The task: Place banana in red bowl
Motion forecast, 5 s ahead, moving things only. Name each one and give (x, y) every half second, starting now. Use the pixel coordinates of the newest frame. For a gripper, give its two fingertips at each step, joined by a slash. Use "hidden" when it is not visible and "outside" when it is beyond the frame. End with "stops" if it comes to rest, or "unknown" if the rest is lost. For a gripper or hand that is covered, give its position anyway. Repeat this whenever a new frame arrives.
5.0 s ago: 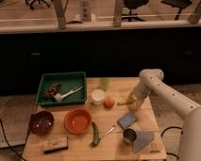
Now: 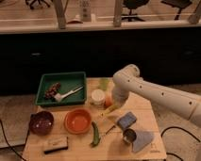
yellow banana: (112, 108) (111, 108) (111, 107) (110, 106) (110, 106) (109, 105) (109, 105) (108, 104) (108, 104) (107, 103) (103, 107)
robot's right gripper: (117, 107)/(115, 105) (118, 106)/(116, 104) (119, 105)/(118, 103) (120, 104)/(118, 102) (120, 104)/(118, 102) (120, 104)/(118, 100) (120, 104)/(117, 99) (118, 102)/(116, 100) (118, 103)/(115, 98) (113, 101)/(113, 100) (108, 104)/(107, 103)

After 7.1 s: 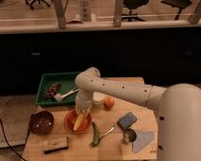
robot's right gripper: (82, 116)/(80, 116) (81, 117)/(77, 116) (87, 119)/(71, 114) (90, 118)/(69, 112) (90, 117)/(69, 110) (90, 115)/(69, 108) stops

